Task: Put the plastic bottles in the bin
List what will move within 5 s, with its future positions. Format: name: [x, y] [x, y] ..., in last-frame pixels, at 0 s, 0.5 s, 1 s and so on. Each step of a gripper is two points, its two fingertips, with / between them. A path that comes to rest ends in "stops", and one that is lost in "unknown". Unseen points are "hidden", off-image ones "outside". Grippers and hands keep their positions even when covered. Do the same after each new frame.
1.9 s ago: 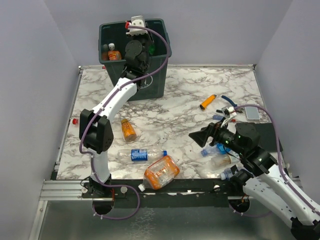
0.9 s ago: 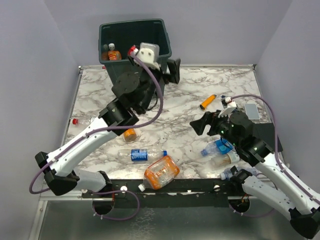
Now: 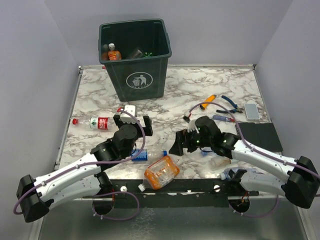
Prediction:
large orange-label bottle: [161, 173] [161, 173] [161, 171] [167, 161] [173, 152] [175, 149] [175, 149] [177, 151] [178, 160] [179, 163] [180, 163]
clear Pepsi bottle: [142, 155] [142, 155] [142, 154] [142, 150] [141, 146] [140, 143] hidden hidden [140, 143] hidden hidden
robot's left gripper: [131, 119]/[151, 120] [127, 127]/[144, 124] [128, 130]/[145, 127] [129, 131]/[146, 128] [129, 128]/[147, 125] [142, 136]/[157, 138] [157, 149]/[161, 151] [163, 159]/[163, 159] [168, 141]/[169, 141] [155, 138]/[167, 141] [159, 156]/[168, 160]
robot's right gripper: [169, 151]/[181, 146] [164, 164]/[174, 155] [166, 167]/[174, 160] [172, 157]/[181, 155] [182, 146]/[198, 148] [180, 126]/[194, 127] [174, 128]/[184, 128] [180, 137]/[190, 137] [182, 142]/[194, 144] [179, 144]/[191, 145] [178, 155]/[189, 156]

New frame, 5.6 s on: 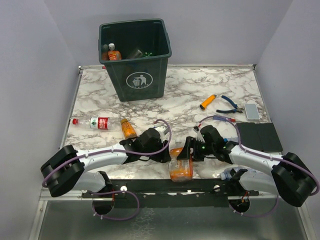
large orange-label bottle: [181, 163] [183, 146] [186, 129] [188, 121] [188, 121] [181, 109] [160, 59] [142, 28] [134, 45] [127, 53] [125, 54]
robot's left gripper: [164, 157]/[171, 159] [161, 148]/[172, 151] [160, 90]/[177, 93] [183, 93]/[196, 98] [188, 99]/[192, 101] [184, 86]/[188, 88] [143, 21]/[150, 21] [116, 7]/[123, 5] [106, 23]/[116, 18] [112, 25]/[133, 16] [140, 48]/[165, 48]
robot's right gripper: [178, 158]/[186, 160] [178, 149]/[185, 149] [184, 127]/[191, 120] [187, 119]/[195, 113] [186, 119]/[194, 112] [181, 119]/[192, 108] [192, 122]/[202, 107] [189, 130]/[199, 121] [189, 131]/[200, 123] [189, 130]/[200, 122] [190, 121]/[204, 117]

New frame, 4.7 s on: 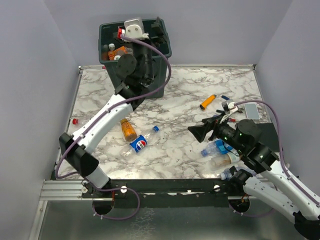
clear Pepsi bottle: [140, 143] [140, 143] [140, 143] [140, 143] [143, 142] [157, 142] [176, 149] [189, 155] [190, 153] [187, 147] [185, 138]
robot's left gripper: [130, 22]/[155, 16] [140, 87]/[161, 90] [122, 113]/[141, 113] [111, 118]/[130, 115] [111, 118]/[131, 115] [112, 118]/[131, 115] [114, 119]/[134, 116] [118, 120]/[138, 118] [122, 120]/[141, 119] [124, 120]/[143, 120] [130, 115]/[149, 114]
robot's right gripper: [189, 126]/[202, 119] [182, 122]/[196, 120] [158, 131]/[169, 136] [146, 131]/[157, 140] [144, 133]/[152, 140] [160, 133]/[167, 137] [177, 140]/[185, 139] [176, 146]/[192, 142] [180, 157]/[196, 153] [184, 162]/[194, 159] [180, 144]/[187, 141]

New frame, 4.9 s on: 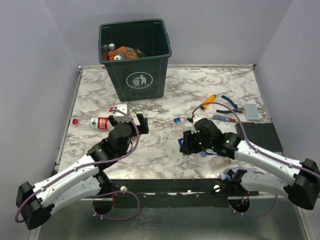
clear Pepsi bottle: [185, 142] [186, 123] [186, 120] [186, 119] [185, 119] [184, 118] [182, 115] [180, 115] [178, 116] [159, 77] [139, 36]
robot's left gripper: [128, 119]/[146, 118] [144, 91]/[163, 96] [170, 81]/[187, 86] [174, 84]/[188, 90] [174, 85]/[187, 94] [179, 83]/[188, 96] [185, 92]/[190, 97] [185, 91]/[190, 98] [185, 94]/[188, 98] [159, 45]/[166, 48] [130, 4]/[138, 5]
robot's right gripper: [181, 150]/[188, 147] [179, 128]/[184, 125] [178, 126]/[183, 122] [179, 126]/[184, 121] [178, 125]/[182, 120] [175, 124]/[179, 120] [173, 123]/[178, 118] [172, 126]/[177, 121] [170, 129]/[180, 117] [176, 120]/[186, 103] [188, 132]/[198, 116]

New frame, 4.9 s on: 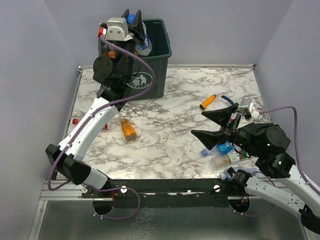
large orange-label bottle: hidden hidden hidden hidden [131, 52] [130, 56] [129, 59] stops
clear Pepsi bottle: [141, 37] [133, 33] hidden [149, 38] hidden [135, 49] [135, 50] [138, 50] stops
robot's left gripper: [129, 9]/[138, 9] outside [118, 19]/[125, 17] [138, 23]/[144, 22] [105, 17]/[112, 15] [122, 31]/[128, 30] [123, 27]/[139, 25] [117, 19]/[136, 16] [101, 62]/[124, 60] [115, 114]/[130, 107] [118, 134]/[132, 124]
robot's right gripper: [192, 129]/[201, 112] [187, 135]/[197, 124] [186, 132]/[198, 124] [187, 130]/[199, 123] [186, 130]/[199, 123] [187, 129]/[199, 122] [188, 129]/[200, 122] [188, 129]/[201, 122] [182, 128]/[197, 120] [165, 134]/[178, 128] [166, 135]/[179, 130]

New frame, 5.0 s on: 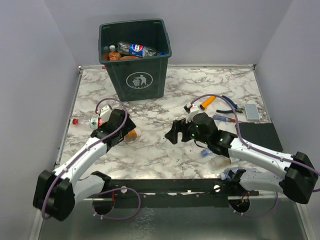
small orange juice bottle: [129, 130] [129, 130] hidden [143, 113] [157, 107] [164, 106] [167, 106] [174, 108] [182, 118] [182, 130] [180, 131]
robot's left gripper: [117, 134]/[131, 124] [119, 137]/[133, 128] [122, 138]/[133, 132] [132, 126]/[144, 123] [155, 108]/[164, 114] [167, 106]/[172, 115] [170, 108]/[174, 117] [172, 108]/[177, 118] [157, 93]/[168, 105] [180, 98]/[186, 111] [178, 109]/[182, 123]
robot's right gripper: [165, 135]/[179, 130] [169, 135]/[183, 130] [170, 135]/[183, 130] [172, 126]/[188, 120] [174, 110]/[188, 103] [167, 105]/[177, 98] [160, 107]/[167, 102] [160, 109]/[166, 104] [178, 117]/[186, 108] [174, 134]/[178, 123] [172, 135]/[176, 124]

